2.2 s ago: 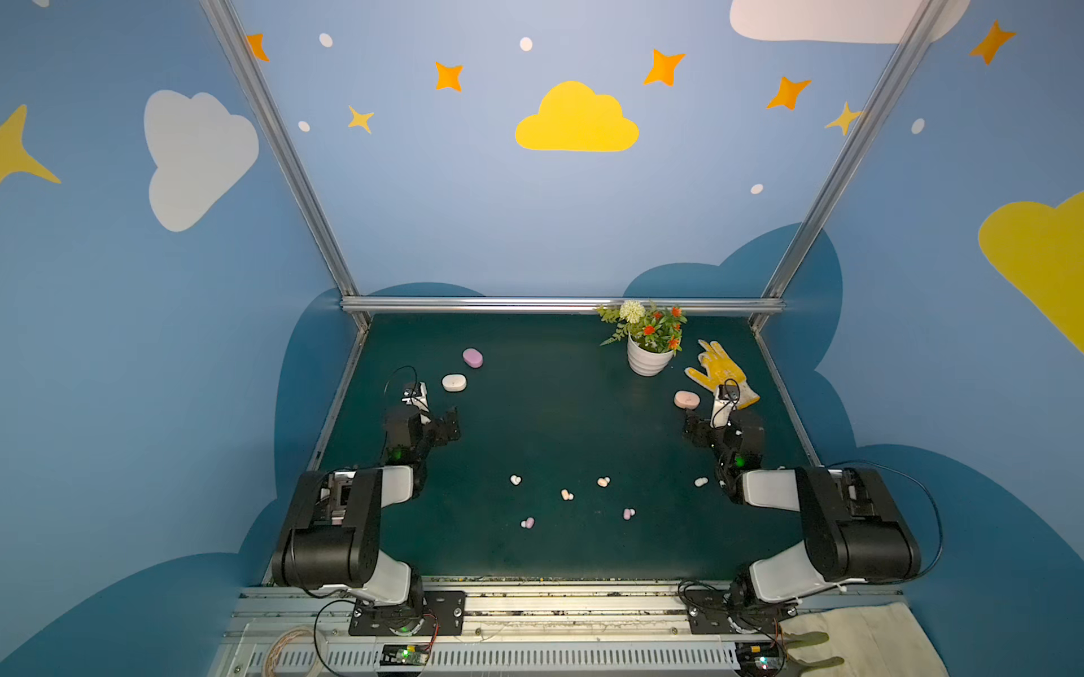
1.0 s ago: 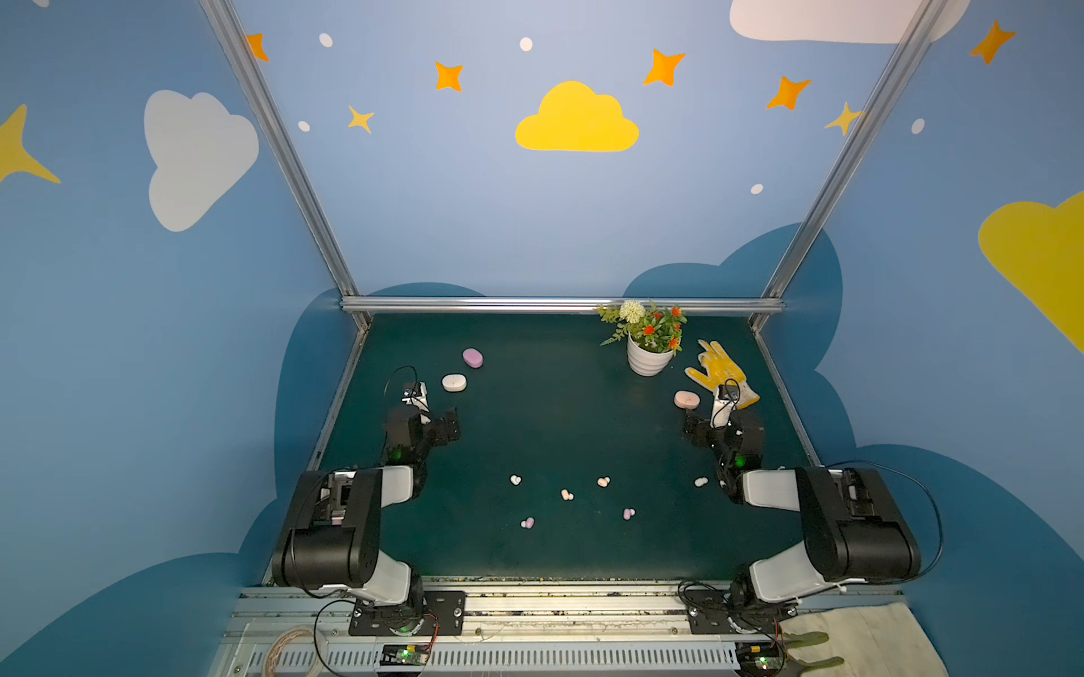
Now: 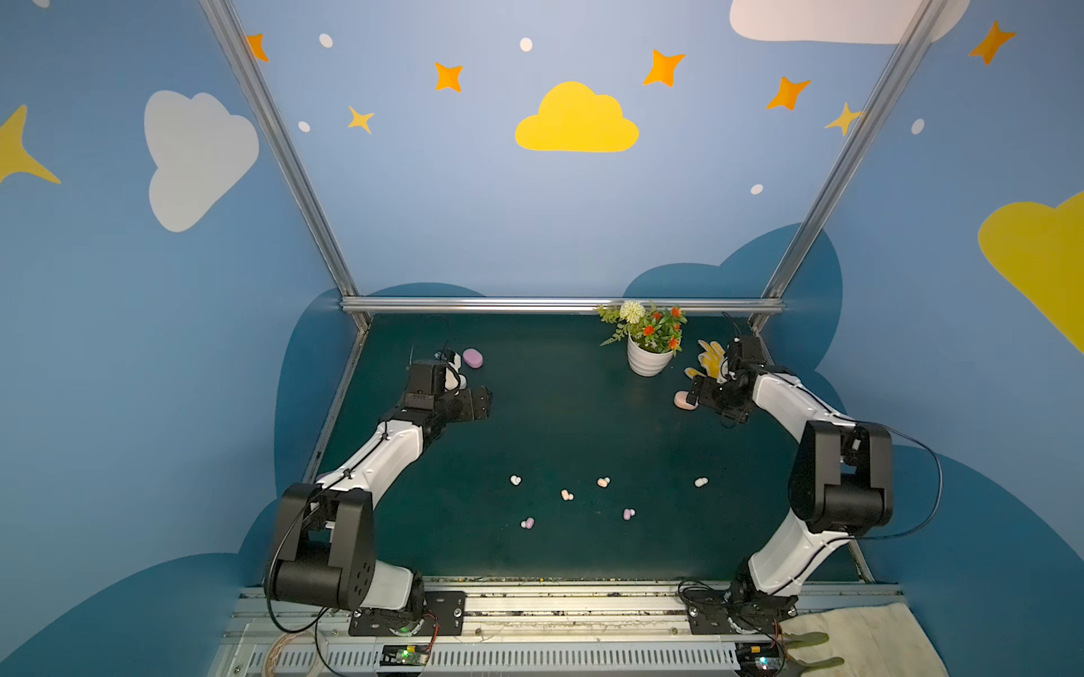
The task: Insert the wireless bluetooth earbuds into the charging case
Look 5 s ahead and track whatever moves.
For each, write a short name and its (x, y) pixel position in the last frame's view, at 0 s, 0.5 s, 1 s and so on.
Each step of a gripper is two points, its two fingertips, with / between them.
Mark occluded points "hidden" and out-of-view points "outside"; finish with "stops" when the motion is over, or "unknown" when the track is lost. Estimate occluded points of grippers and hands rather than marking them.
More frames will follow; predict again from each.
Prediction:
pink charging case: (686, 399) (686, 399) (686, 399) (686, 400) (686, 401) (668, 407) (634, 423) (605, 434) (597, 435) stops
left gripper: (490, 413)/(490, 391) (493, 413)/(491, 391) (493, 414)/(493, 392) (494, 415)/(494, 394) (495, 416)/(495, 396) (520, 430)/(526, 409) (548, 453)/(560, 435) (574, 464)/(582, 449) (590, 460)/(591, 444) (600, 455)/(596, 437) (603, 452)/(596, 432)
right gripper: (691, 403)/(693, 381) (692, 403)/(678, 386) (695, 404)/(670, 393) (695, 405)/(671, 397) (694, 406)/(674, 399) (674, 413)/(656, 405) (637, 429)/(622, 419) (608, 438)/(595, 428) stops

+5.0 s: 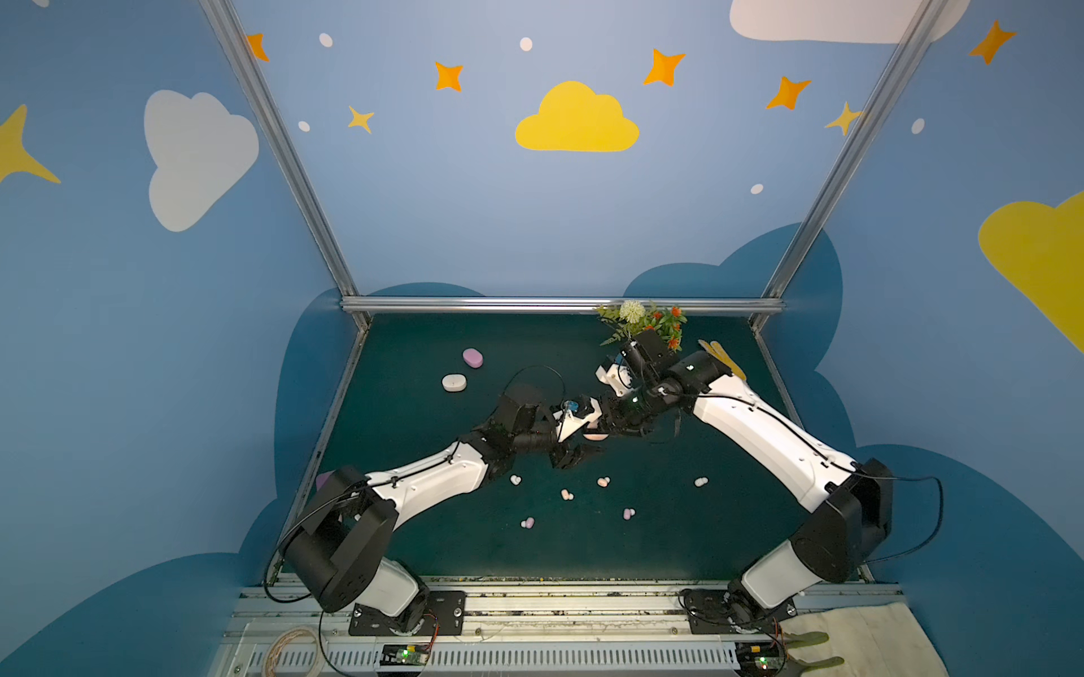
left gripper: (603, 452)/(596, 432) (603, 447)/(596, 430) (603, 443)/(596, 428) (602, 443)/(598, 427) (601, 442)/(600, 427) (602, 442)/(600, 427) (604, 442)/(602, 427) (605, 447)/(603, 433) (605, 457)/(604, 444) (607, 463)/(605, 449) (608, 467)/(606, 454)
right gripper: (601, 435)/(589, 425) (601, 435)/(590, 425) (601, 435)/(591, 425) (604, 435)/(595, 424) (606, 435)/(598, 423) (610, 436)/(601, 420) (615, 436)/(605, 417) (624, 431)/(613, 415) (629, 432)/(620, 424) (622, 450)/(616, 442) (618, 460)/(614, 453)

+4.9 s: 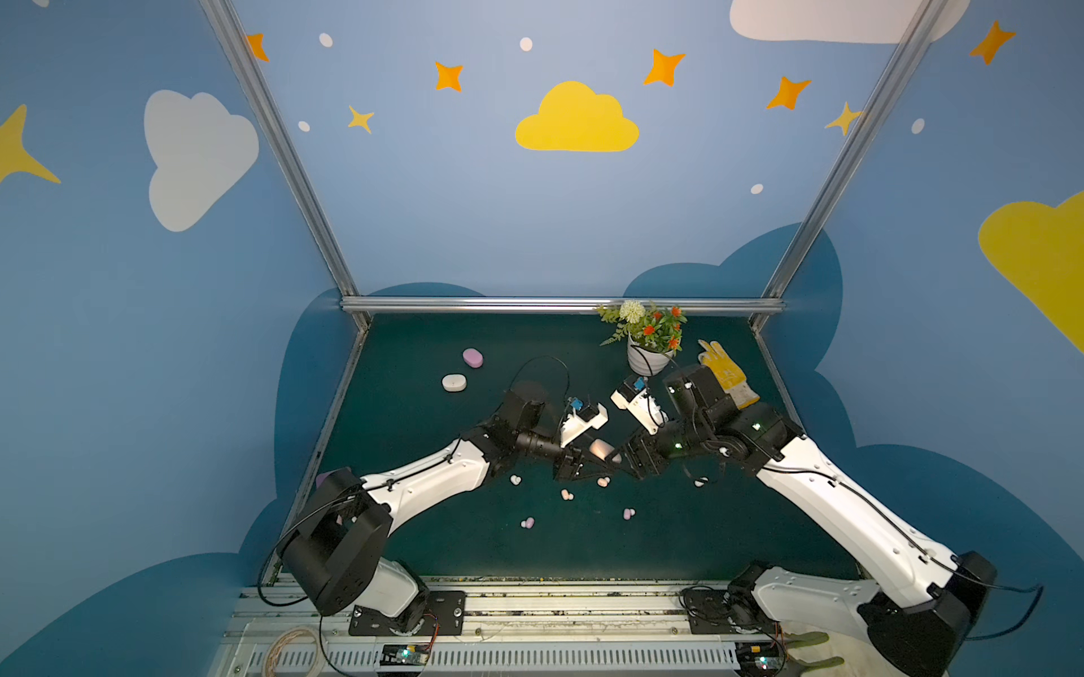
pink charging case: (605, 452) (605, 447) (608, 445) (585, 431) (550, 412) stops
left gripper: (608, 467)/(606, 454) (608, 467)/(605, 454) (610, 467)/(606, 454) (589, 453)/(585, 439) (559, 434)/(551, 420) stops
right gripper: (616, 464)/(613, 457) (623, 443)/(618, 437) (630, 435)/(625, 428) (632, 453)/(628, 445) (604, 476)/(594, 464) (596, 472)/(580, 465) (603, 481)/(583, 474) (608, 487)/(587, 481) (610, 487)/(592, 484) stops

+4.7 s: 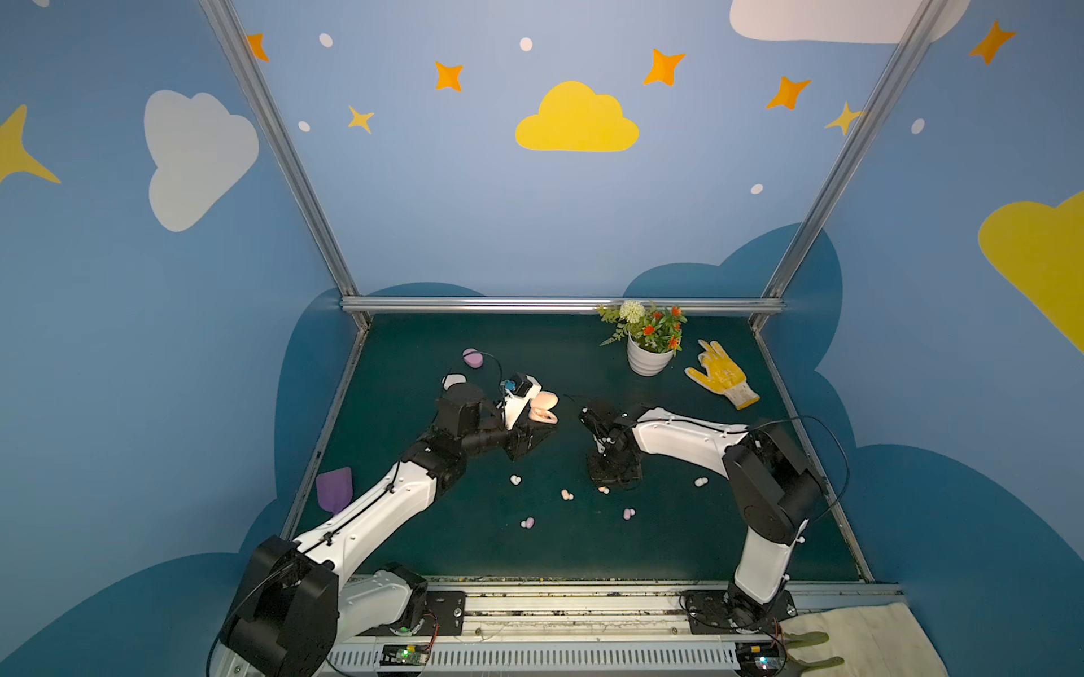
pink charging case: (544, 408) (544, 408) (567, 409) (589, 409) (607, 411) (618, 416) stops
pink earbud: (603, 489) (605, 491) (618, 468) (631, 445) (637, 431) stops
left gripper: (554, 428)/(545, 416) (554, 428)/(545, 416) (575, 429)/(568, 417) (596, 430)/(590, 418) (612, 433)/(607, 421) (623, 439)/(617, 428) stops
right gripper: (608, 487)/(598, 486) (608, 489)/(600, 487) (620, 467)/(613, 463) (633, 445)/(626, 439) (639, 431)/(632, 424) (636, 428)/(630, 421) stops

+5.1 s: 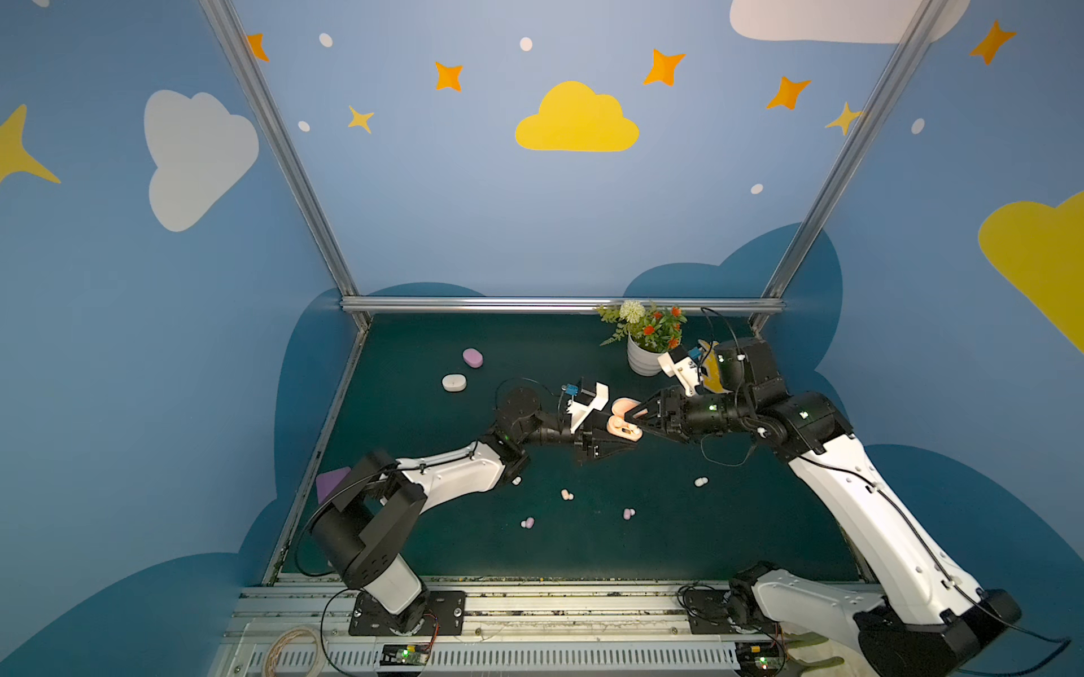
pink charging case: (625, 420) (626, 419) (627, 418) (618, 419) (596, 423) (553, 409) (522, 393) (513, 384) stops
pink earbud: (633, 433) (633, 432) (633, 432) (625, 432) (603, 433) (562, 418) (530, 401) (521, 392) stops
left gripper: (630, 445)/(623, 433) (630, 445)/(623, 433) (630, 445)/(623, 433) (622, 446)/(615, 434) (603, 449)/(594, 437) (566, 434)/(555, 422) (534, 415)/(523, 405) (526, 404)/(514, 395) stops
right gripper: (637, 430)/(625, 413) (634, 427)/(622, 410) (632, 424)/(621, 407) (632, 427)/(624, 412) (628, 437)/(625, 425) (610, 470)/(606, 458) (574, 504)/(566, 489) (574, 498)/(559, 491) (574, 496)/(562, 491) (579, 489)/(569, 484) (585, 481)/(577, 476)

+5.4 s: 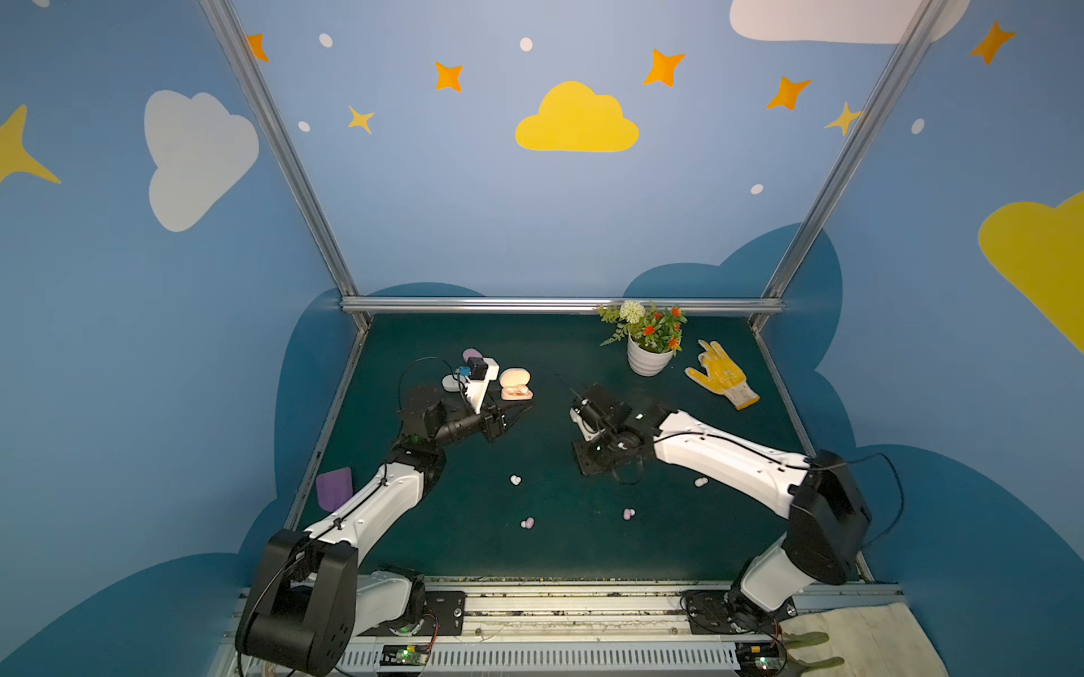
pink charging case: (515, 384) (567, 398) (610, 411) (620, 415) stops
pink earbud: (523, 393) (574, 409) (615, 421) hidden hidden hidden hidden hidden hidden hidden (630, 430)
left gripper: (528, 405)/(517, 396) (576, 420)/(566, 409) (617, 433)/(609, 421) (625, 438)/(618, 427) stops
right gripper: (589, 476)/(583, 471) (604, 444)/(599, 438) (614, 418)/(610, 412) (610, 420)/(606, 413) (610, 420)/(606, 413) (610, 420)/(606, 413) (612, 420)/(608, 413) (614, 420)/(611, 413) (617, 419)/(614, 412) stops

